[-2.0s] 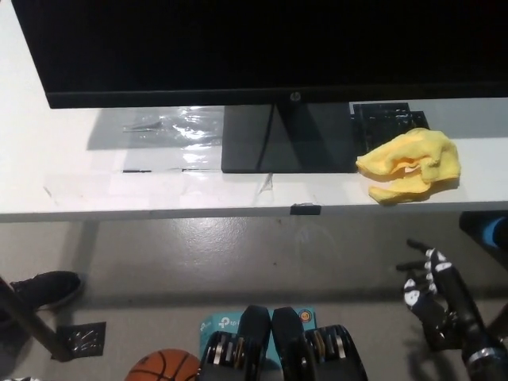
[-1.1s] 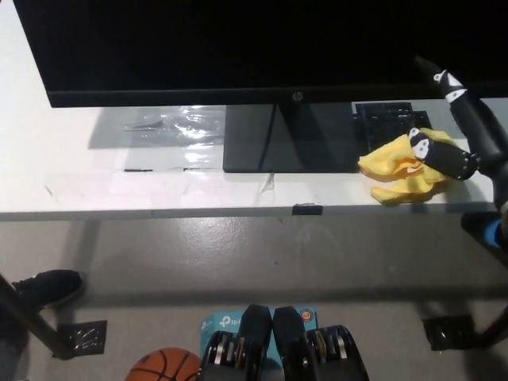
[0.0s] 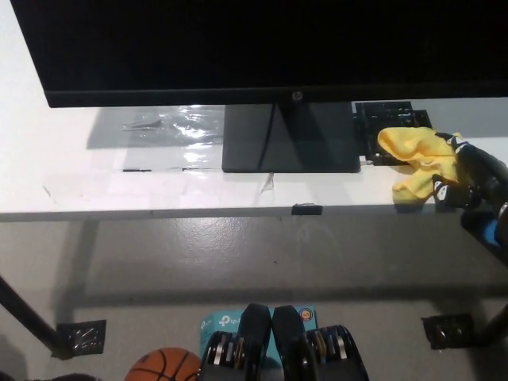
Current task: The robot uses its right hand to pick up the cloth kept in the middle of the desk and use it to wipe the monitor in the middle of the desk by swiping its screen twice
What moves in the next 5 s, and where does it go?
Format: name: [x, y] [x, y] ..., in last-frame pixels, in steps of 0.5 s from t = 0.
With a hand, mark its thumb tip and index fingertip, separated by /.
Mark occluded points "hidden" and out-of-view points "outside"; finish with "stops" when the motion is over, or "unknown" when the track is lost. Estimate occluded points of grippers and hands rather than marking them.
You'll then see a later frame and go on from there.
yellow cloth: [426, 162] [406, 167] [412, 176] [421, 171] [505, 158] [503, 103] [451, 83] [420, 33] [314, 20] [300, 29] [374, 25]
black HP monitor: [279, 59] [279, 59] [279, 59] [279, 59] [279, 59] [279, 59] [266, 59] stops
right robot hand: [436, 176]/[436, 134] [418, 160]/[420, 138] [425, 174]/[431, 154] [435, 173]/[449, 156] outside outside [458, 77]/[473, 48] [430, 19]/[441, 0] [321, 0]/[332, 0] [307, 4]/[314, 0] [387, 3]/[395, 0]

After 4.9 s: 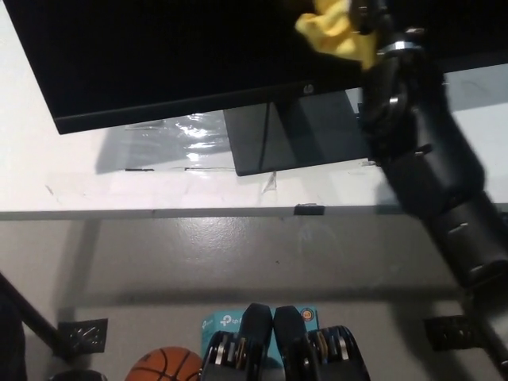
yellow cloth: [343, 22] [469, 37] [473, 49] [428, 42] [327, 29] [178, 29] [205, 39] [299, 97] [391, 156] [446, 162] [427, 144]
right robot hand: [355, 0]/[361, 0] [486, 15]/[497, 1] [495, 28]/[505, 6] [451, 17]/[458, 3] [347, 3]/[351, 0] [198, 0]/[202, 0] [225, 8]/[227, 0] [314, 67]/[311, 39] [406, 125]/[401, 96] [468, 137]/[464, 113] [436, 132]/[436, 87]

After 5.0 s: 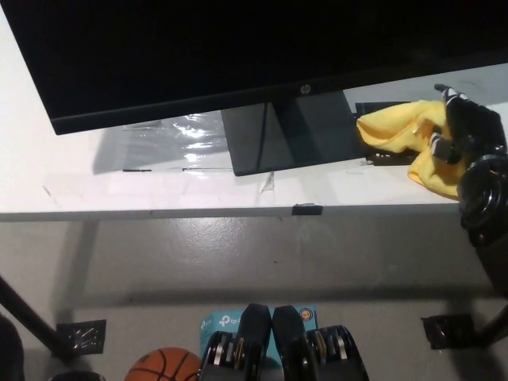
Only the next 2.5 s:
right robot hand: [436, 132]/[436, 87] [430, 143]/[429, 93] [420, 207]/[416, 162] [407, 296]/[399, 265] [404, 307]/[400, 276] [412, 299]/[405, 273]

